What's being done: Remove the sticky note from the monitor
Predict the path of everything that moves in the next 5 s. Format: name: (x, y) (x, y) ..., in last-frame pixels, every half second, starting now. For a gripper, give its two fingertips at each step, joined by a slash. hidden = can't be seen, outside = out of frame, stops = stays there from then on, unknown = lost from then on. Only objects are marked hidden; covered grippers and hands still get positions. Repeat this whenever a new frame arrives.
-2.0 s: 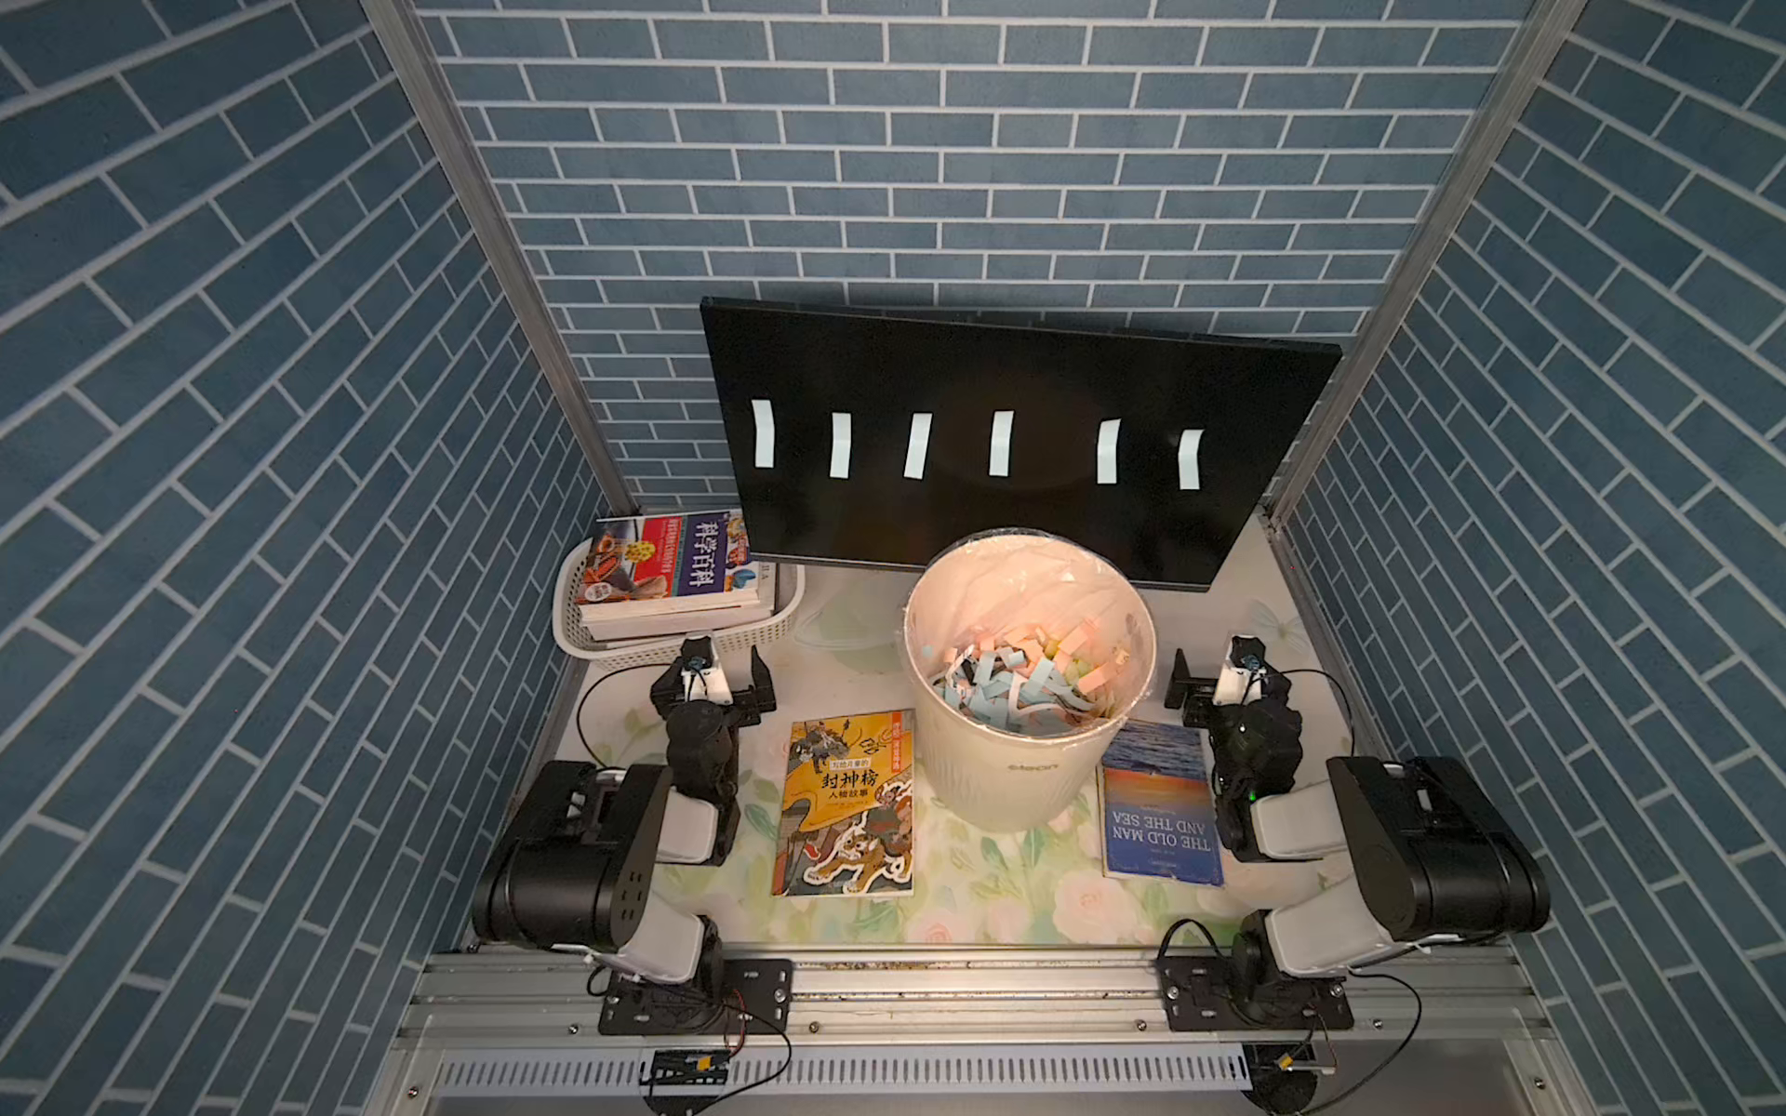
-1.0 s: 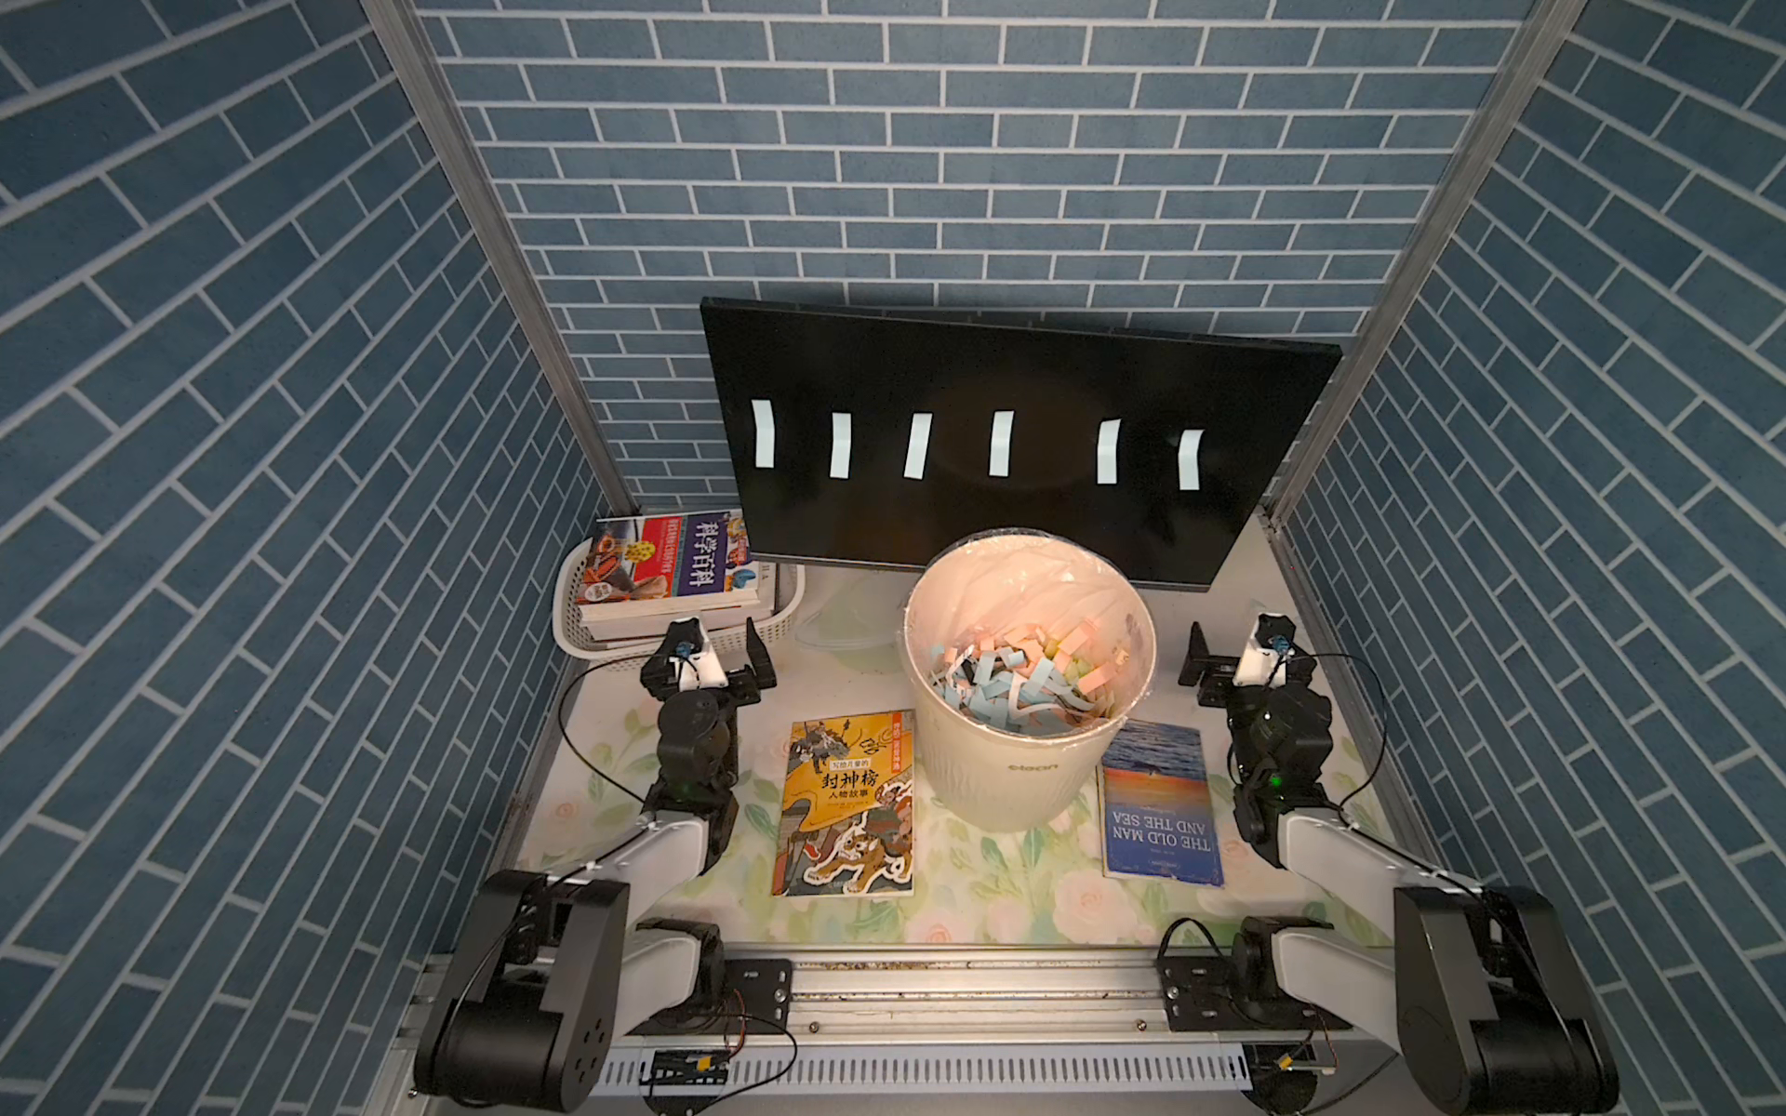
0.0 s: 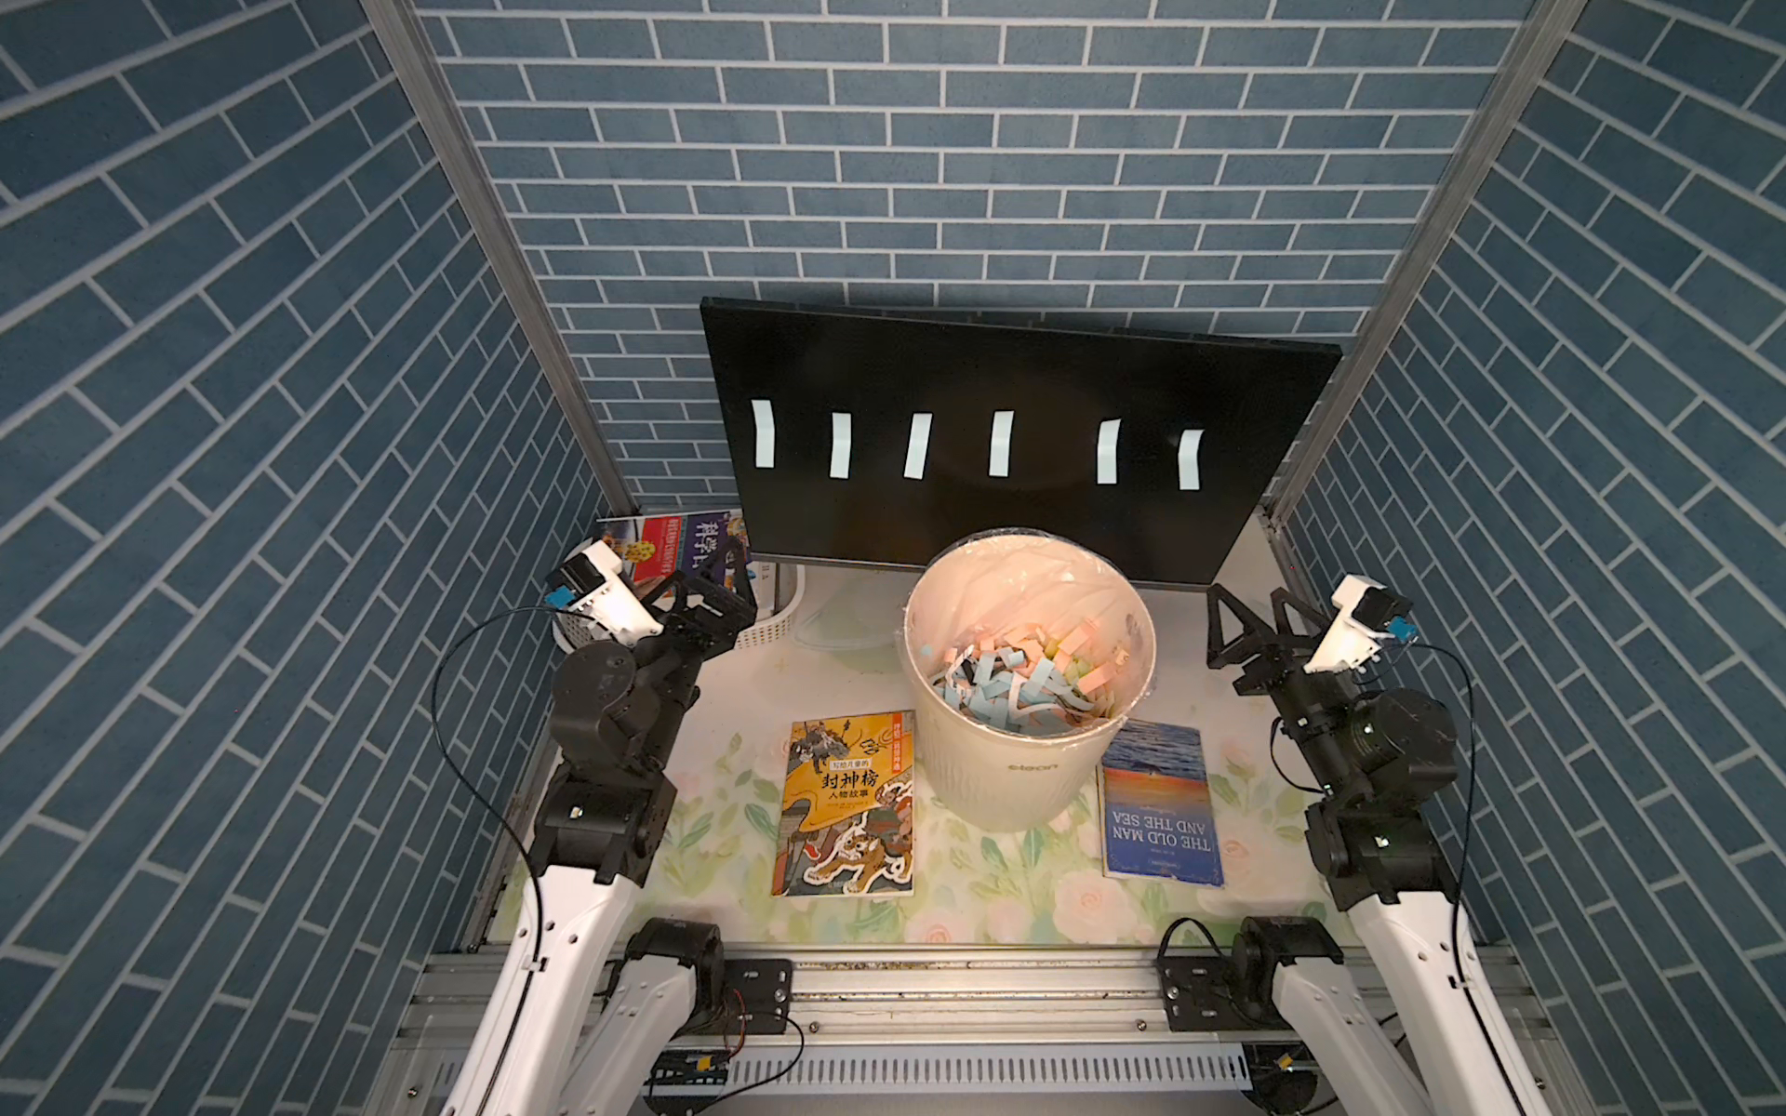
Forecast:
light blue sticky note: (1189, 460) (1189, 460) (1189, 460) (1189, 460) (1189, 460) (1189, 460) (1189, 460) (1191, 466) (1179, 500) (1144, 534) (1102, 559)
robot's left gripper: (684, 573)/(738, 542) (705, 580)/(769, 568) (717, 590)/(784, 588) (716, 593)/(784, 596) (715, 595)/(784, 599) (716, 596)/(784, 601) (718, 596)/(785, 602) stops
robot's right gripper: (1213, 587)/(1273, 593) (1181, 538)/(1219, 548) (1182, 500)/(1198, 518) (1193, 486)/(1197, 504) (1197, 472)/(1197, 485) (1197, 473)/(1196, 477) (1196, 475)/(1196, 475) (1200, 481)/(1200, 482) (1192, 516)/(1191, 516) (1158, 548)/(1158, 548) (1116, 575)/(1116, 575)

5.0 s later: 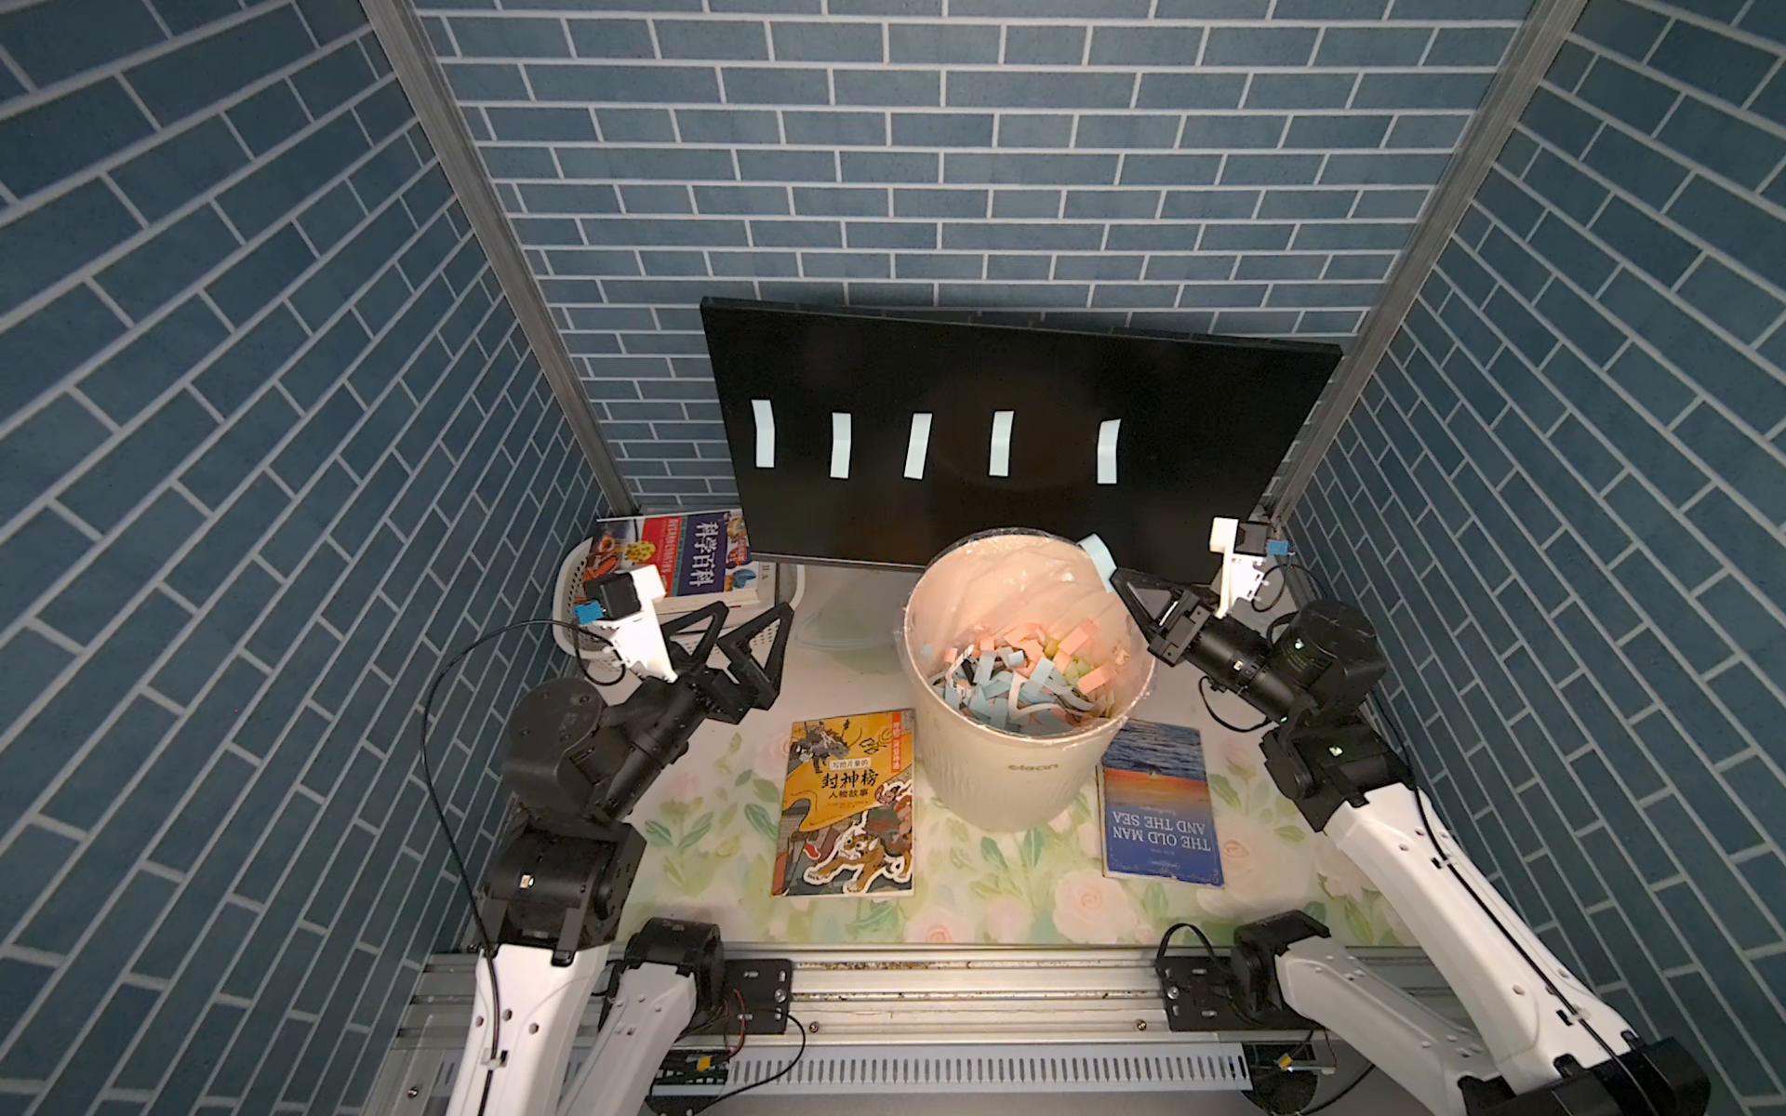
light blue sticky note: (1099, 561) (1046, 575) (1015, 589) (1016, 628) (1030, 658) stops
robot's right gripper: (1114, 576)/(1114, 576) (1060, 589)/(1061, 589) (1019, 604)/(1021, 603) (1017, 612)/(1031, 605) (1016, 595)/(1044, 584) (1067, 524)/(1100, 519) (1111, 489)/(1137, 496) (1112, 470)/(1127, 481) (1100, 471)/(1107, 478) stops

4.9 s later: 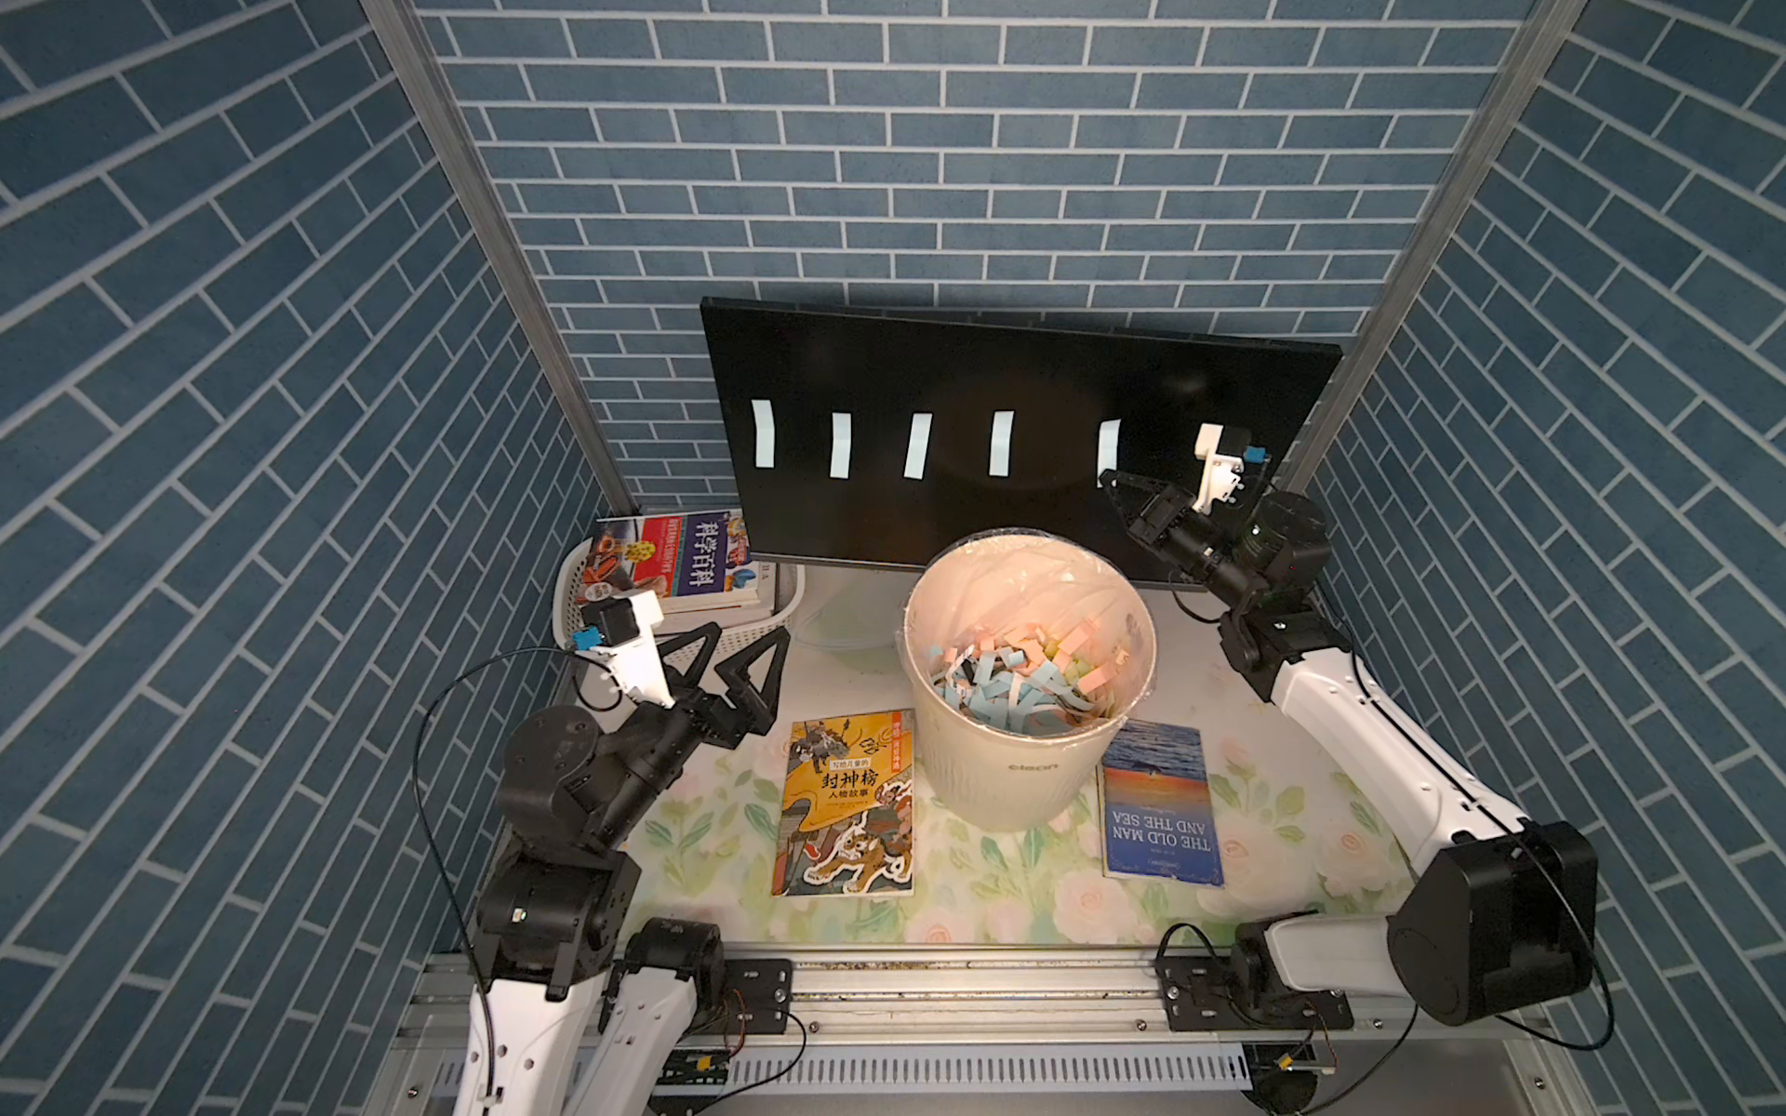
light blue sticky note: (1108, 452) (1099, 485) (1072, 543) (1053, 576) (1047, 570) (1025, 623) (1010, 661) stops
robot's left gripper: (721, 626)/(787, 632) (728, 625)/(790, 631) (743, 629)/(798, 631) (736, 628)/(790, 622) (736, 613)/(787, 599) (747, 595)/(795, 579) (768, 563)/(808, 544) (765, 510)/(792, 483) (763, 498)/(777, 464) (765, 471)/(771, 442) (761, 457)/(764, 436)
robot's right gripper: (1103, 475)/(1104, 475) (1099, 508)/(1099, 508) (1081, 565)/(1082, 565) (1062, 603)/(1063, 602) (1056, 594)/(1058, 593) (1030, 605)/(1046, 600) (1025, 618)/(1059, 606) (1057, 635)/(1116, 610) (1094, 667)/(1147, 645) (1100, 672)/(1151, 649) (1112, 677)/(1160, 653)

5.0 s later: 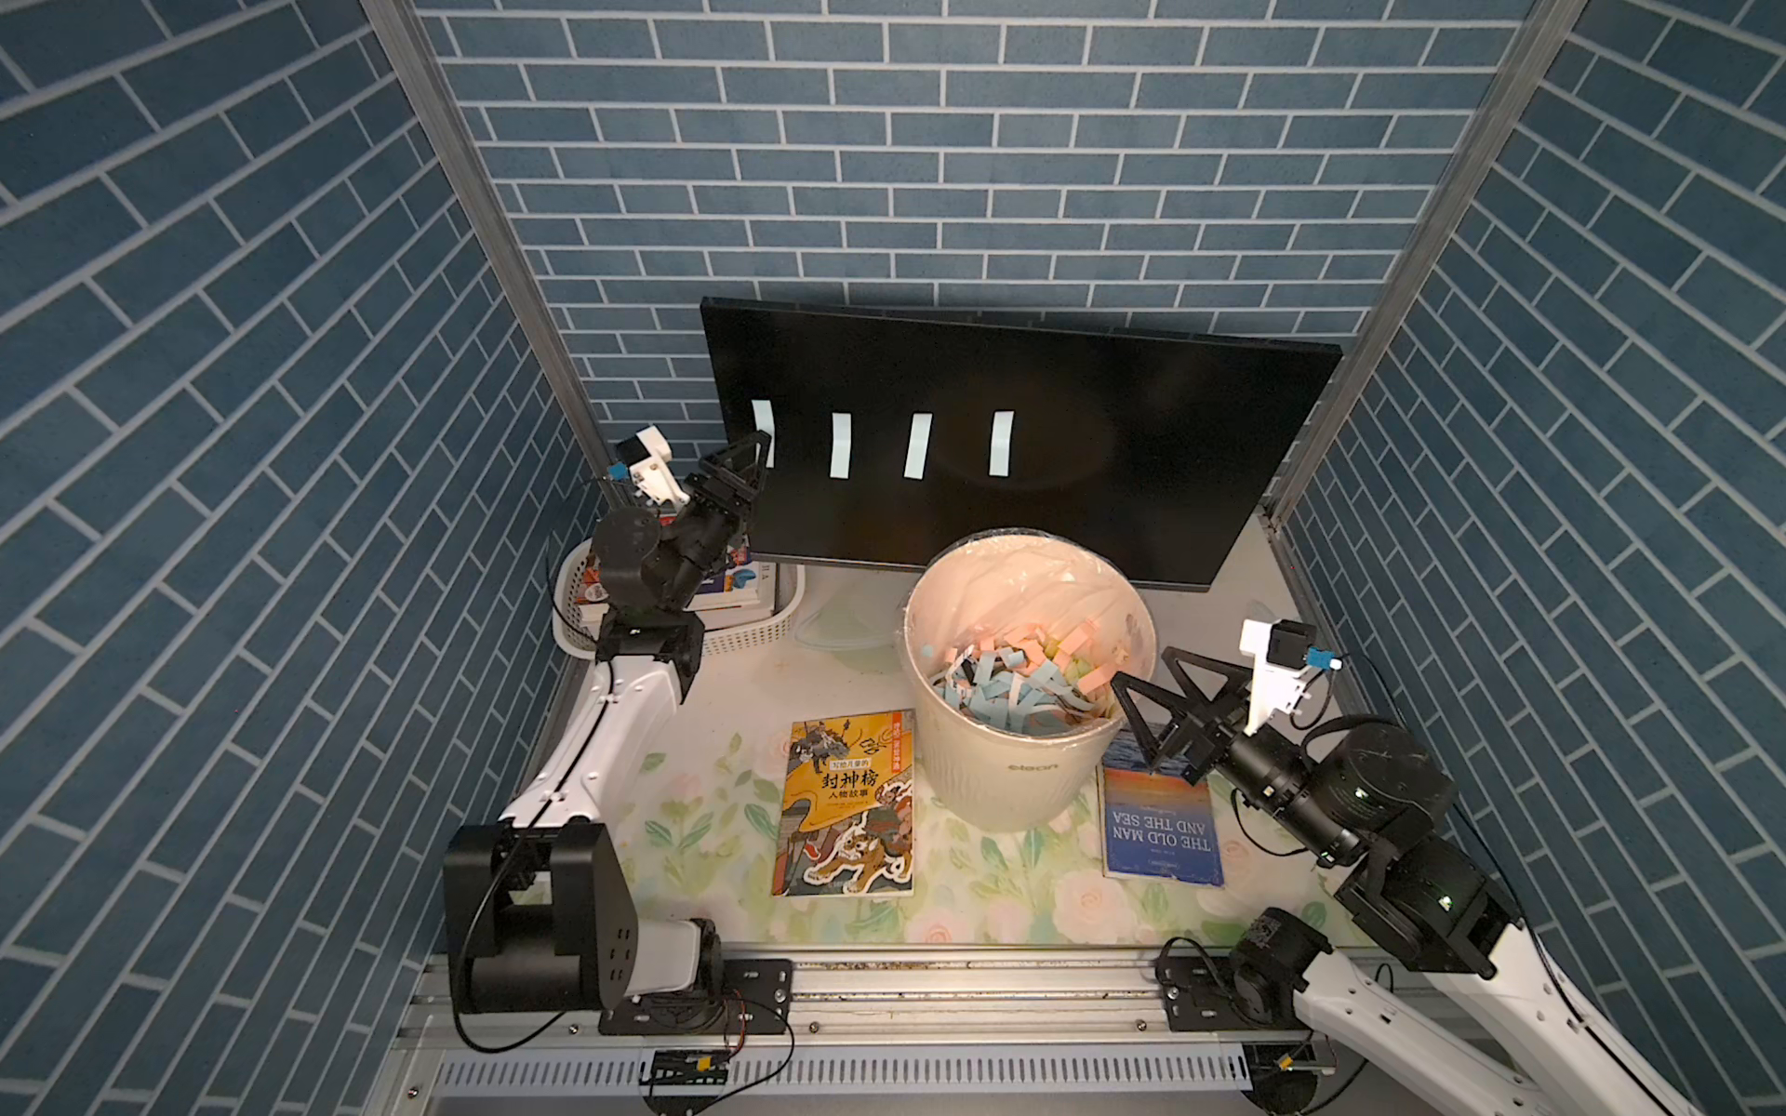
light blue sticky note: (765, 432) (765, 432) (762, 435) (762, 461) (810, 496) (896, 536) (1009, 582) (1078, 618) (1080, 616) (1087, 623) (1096, 632)
robot's left gripper: (761, 455)/(764, 434) (761, 442)/(762, 431) (759, 443)/(759, 441) (755, 468)/(756, 467) (801, 502)/(801, 501) (888, 544)/(889, 544) (1003, 588)/(1004, 589) (1075, 632)/(1077, 634) (1061, 624)/(1065, 626) (1033, 613)/(1073, 635) (1032, 613)/(1083, 642)

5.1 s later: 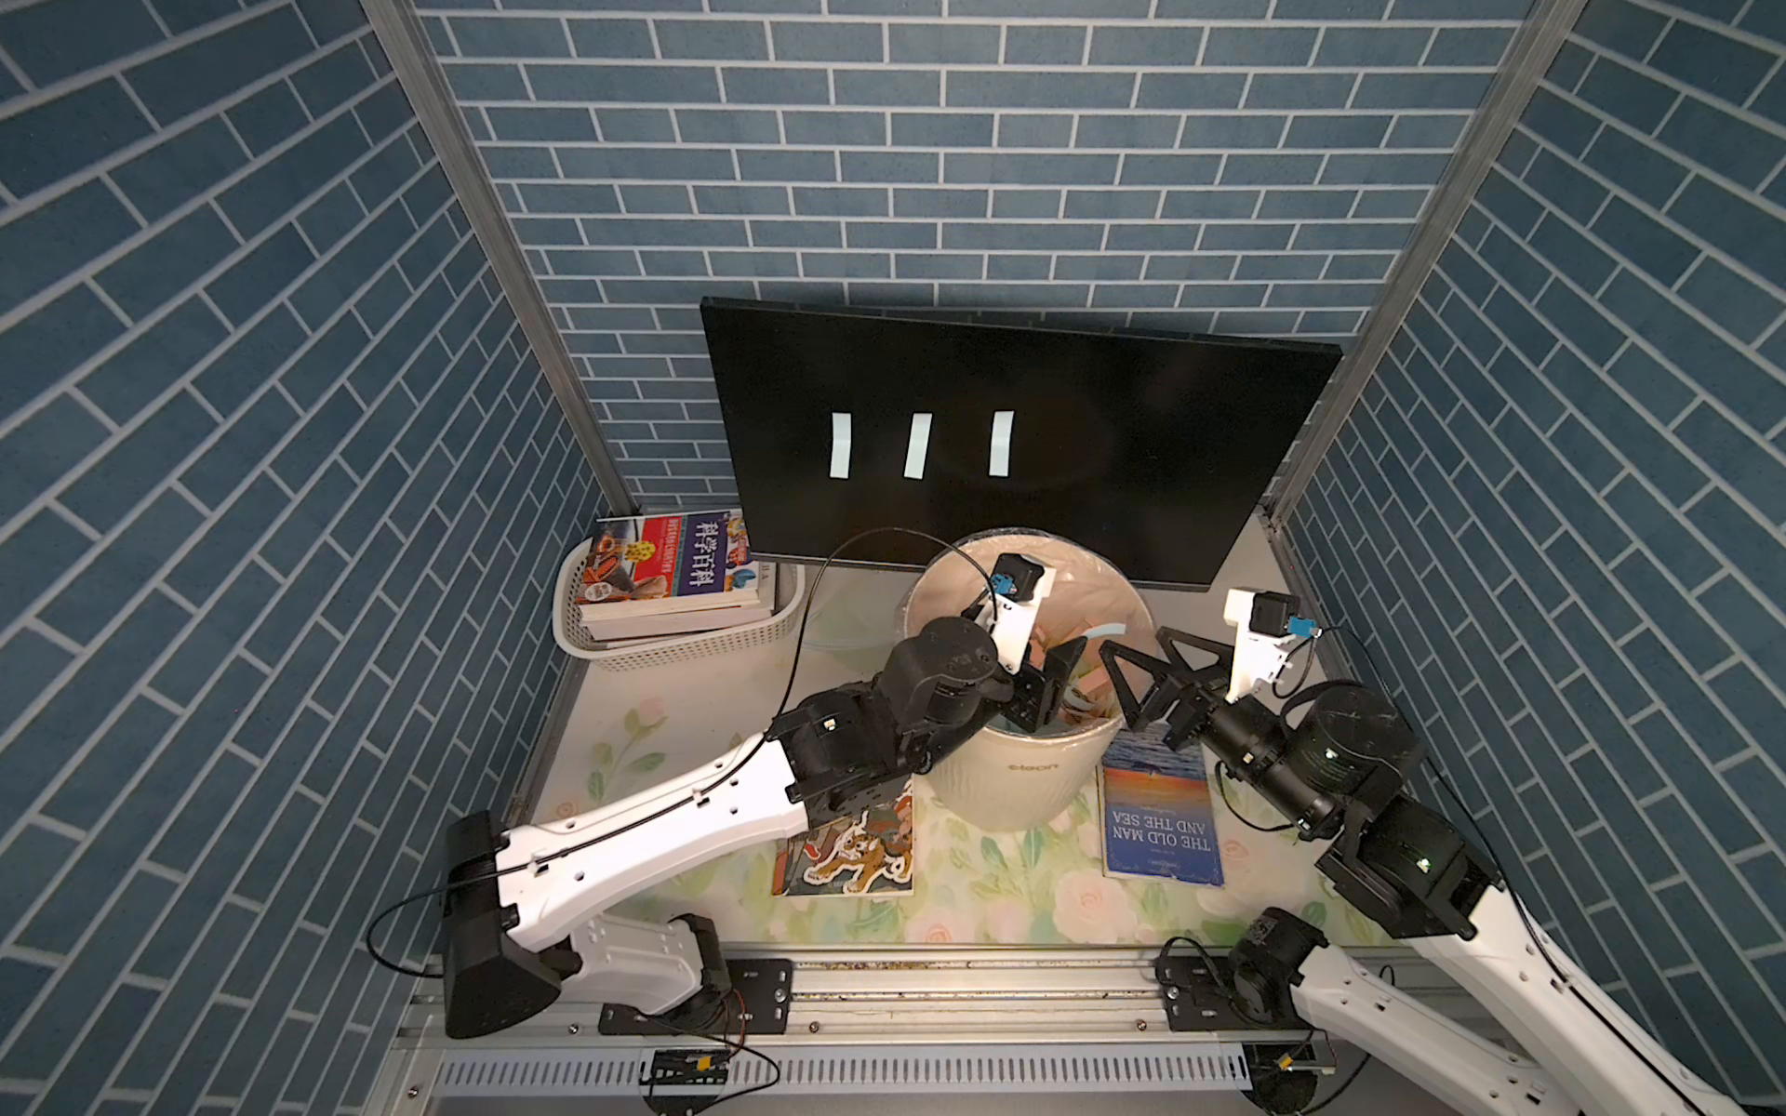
light blue sticky note: (1097, 633) (1078, 654) (1049, 625) (1049, 625) (1034, 633) (1019, 668) stops
robot's left gripper: (1032, 613)/(1084, 643) (1022, 599)/(1079, 632) (984, 567)/(1043, 591) (995, 564)/(1049, 586) (985, 560)/(1037, 577) (999, 558)/(1045, 574) (990, 549)/(1034, 564) (931, 521)/(979, 530) (855, 497)/(895, 488) (838, 482)/(860, 462) (836, 483)/(851, 458)
robot's right gripper: (1101, 646)/(1156, 633) (1080, 611)/(1148, 609) (1074, 615)/(1141, 608) (1031, 605)/(1097, 592) (1040, 603)/(1106, 590) (1017, 615)/(1077, 595) (1026, 596)/(1093, 585) (1035, 597)/(1102, 585) (1059, 609)/(1117, 588) (1072, 620)/(1127, 597) (1076, 622)/(1130, 598)

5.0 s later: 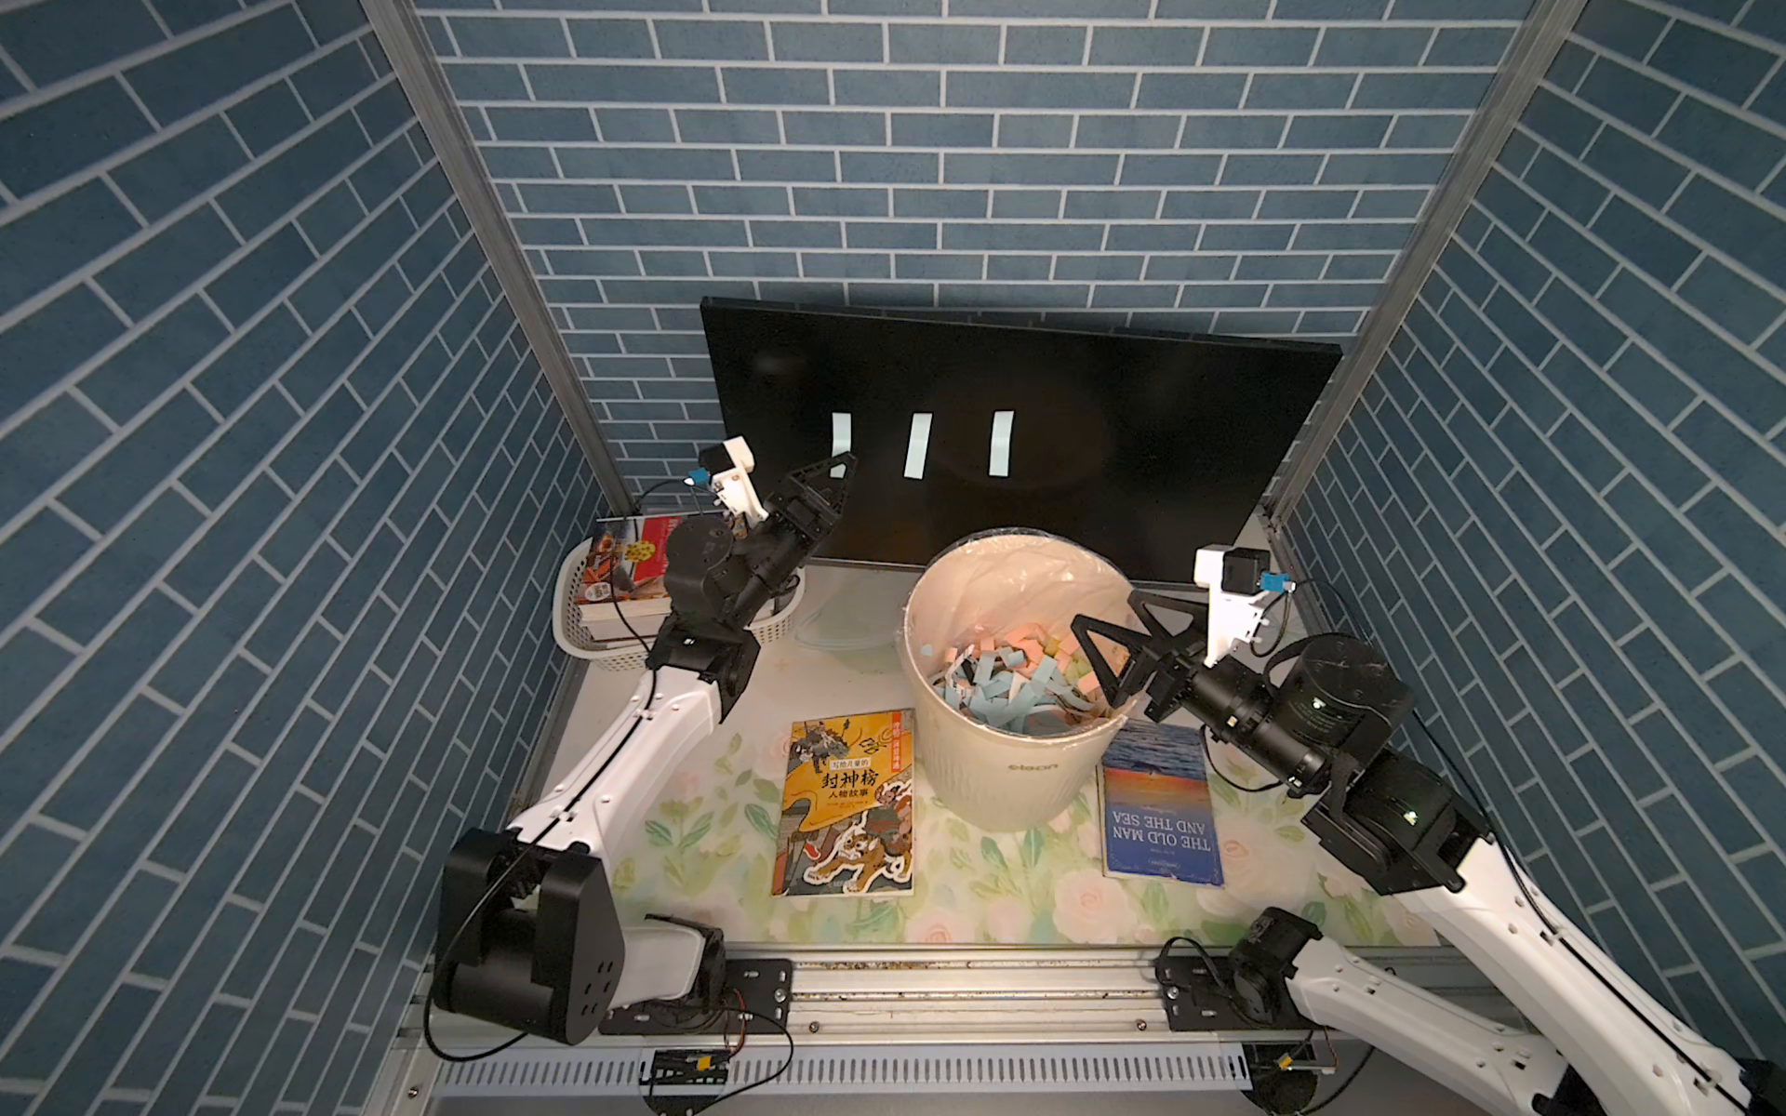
light blue sticky note: (840, 444) (840, 444) (840, 444) (838, 450) (835, 463) (863, 488) (921, 528) (981, 573) (1014, 605) (1018, 614) (1015, 625)
robot's left gripper: (835, 482)/(851, 457) (837, 477)/(847, 454) (837, 460)/(841, 450) (836, 459)/(836, 458) (831, 475)/(831, 474) (849, 504)/(849, 503) (913, 546)/(914, 545) (971, 587)/(973, 588) (1007, 620)/(1012, 622) (1000, 620)/(1034, 639) (1009, 627)/(1046, 653)
robot's right gripper: (1076, 621)/(1130, 598) (1075, 624)/(1129, 601) (1075, 627)/(1129, 603) (1078, 629)/(1131, 605) (1078, 629)/(1132, 605) (1076, 632)/(1130, 608) (1073, 634)/(1127, 613) (1069, 635)/(1123, 614) (1067, 638)/(1121, 617) (1065, 634)/(1121, 616) (1035, 598)/(1095, 585)

